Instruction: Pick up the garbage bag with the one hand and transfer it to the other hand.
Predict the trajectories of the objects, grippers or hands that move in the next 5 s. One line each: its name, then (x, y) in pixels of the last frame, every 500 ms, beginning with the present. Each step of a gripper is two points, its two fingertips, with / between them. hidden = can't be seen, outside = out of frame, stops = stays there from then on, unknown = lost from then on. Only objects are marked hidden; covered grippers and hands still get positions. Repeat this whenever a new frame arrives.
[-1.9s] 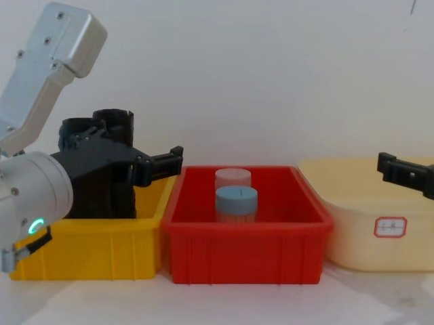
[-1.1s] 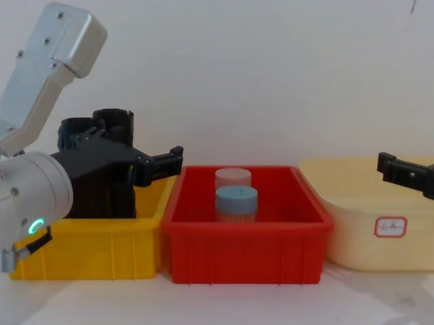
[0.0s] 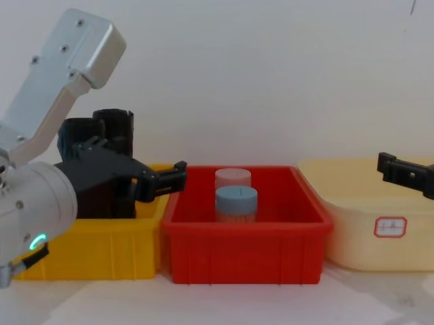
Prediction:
black garbage bag roll: (84, 186) (84, 186) (84, 186) (84, 186) (84, 186) (84, 186) (85, 186) (91, 180) (104, 147) (142, 98) (202, 72)
robot's left gripper: (127, 141)/(184, 168) (105, 147)/(165, 176) (69, 146)/(133, 168) (46, 151)/(112, 165) (49, 155)/(111, 164) (51, 150)/(111, 157) (67, 148)/(121, 155) (86, 147)/(118, 151) (96, 113)/(123, 118) (138, 58)/(163, 65) (201, 29)/(225, 35)

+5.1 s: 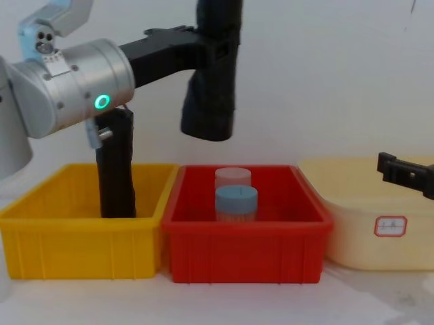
black garbage bag roll: (214, 68) (280, 66) (309, 67) (323, 71) (326, 74) (327, 74) (328, 74) (328, 74) (328, 74) (331, 74) (337, 73)
robot's left gripper: (215, 26)/(238, 32) (284, 20)/(306, 24) (319, 18)/(343, 20) (324, 23)/(347, 24) (326, 25)/(350, 25) stops
robot's right gripper: (379, 160)/outside (379, 160)/outside (379, 158)/outside (374, 146)/outside (357, 138)/(419, 130) (340, 133)/(400, 124) (320, 126)/(380, 116) (302, 120)/(360, 110) (291, 115)/(348, 105) (294, 114)/(345, 104) (309, 108)/(340, 103)

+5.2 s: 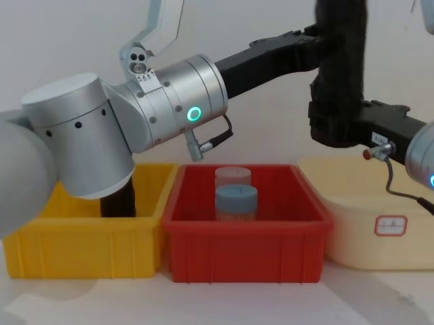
black garbage bag roll: (339, 72) (363, 76) (390, 79) (402, 122) (398, 180) (402, 183) stops
robot's left gripper: (325, 26)/(354, 26) (314, 26)/(366, 27) (313, 26)/(367, 27) (313, 26)/(367, 27) (310, 27)/(364, 27) (270, 29)/(324, 33) (215, 39)/(270, 44) (159, 48)/(217, 55) (136, 57)/(194, 65) (129, 60)/(187, 68) (127, 61)/(185, 69)
robot's right gripper: (312, 107)/(343, 102) (322, 101)/(353, 97) (354, 101)/(385, 98) (383, 112)/(419, 107) (399, 111)/outside (391, 94)/outside (366, 88)/(421, 83) (333, 95)/(384, 90) (298, 107)/(349, 100) (243, 134)/(293, 118) (211, 162)/(260, 141)

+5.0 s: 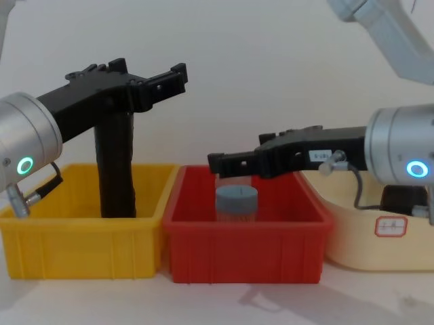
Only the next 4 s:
blue-lidded toothpick jar: (237, 222) (237, 222) (237, 222) (238, 221) (241, 220) (245, 214) (248, 193) (287, 135) (353, 127)
robot's right gripper: (211, 162)/(260, 141) (205, 180)/(251, 157) (209, 186)/(253, 164) (216, 198)/(257, 174) (221, 214)/(261, 188) (228, 212)/(255, 194) (230, 187)/(258, 173) (263, 116)/(293, 111) (342, 89)/(372, 86)

